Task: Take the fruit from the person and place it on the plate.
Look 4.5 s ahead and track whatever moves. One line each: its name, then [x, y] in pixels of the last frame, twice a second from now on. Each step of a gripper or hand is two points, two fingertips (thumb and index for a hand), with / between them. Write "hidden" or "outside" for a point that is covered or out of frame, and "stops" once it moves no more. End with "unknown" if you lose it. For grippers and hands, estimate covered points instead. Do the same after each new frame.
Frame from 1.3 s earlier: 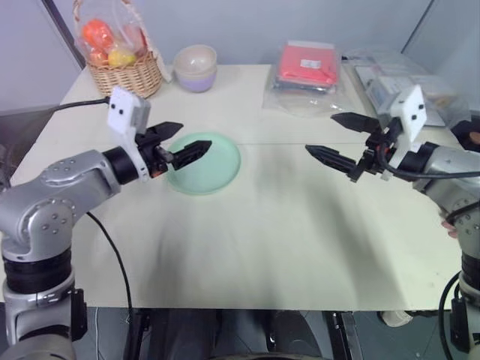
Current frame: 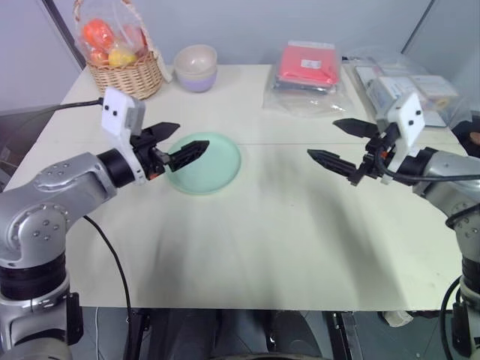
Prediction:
yellow mango: hidden [463, 20] [287, 61] [278, 67] [273, 66] [269, 65] [267, 63] [225, 105] [196, 149] [188, 159]
left gripper: [180, 125]/[210, 141] [182, 125]/[211, 142] [185, 122]/[215, 138] [185, 119]/[215, 135] [185, 119]/[215, 134] [184, 118]/[214, 134] [183, 118]/[213, 134] [156, 125]/[190, 140] [134, 135]/[170, 148] [130, 138]/[167, 151]
right gripper: [333, 121]/[307, 151] [332, 121]/[306, 151] [330, 82]/[299, 101] [295, 77]/[286, 82] [271, 78]/[260, 82] [262, 78]/[250, 82] [262, 77]/[249, 81] [226, 109]/[212, 123] [203, 145]/[187, 166] [203, 156]/[186, 178]
person's hand: outside outside [283, 44]/[264, 58] [274, 57]/[254, 64] [267, 59]/[249, 64] [273, 51]/[257, 49] [287, 37]/[275, 24] outside outside outside

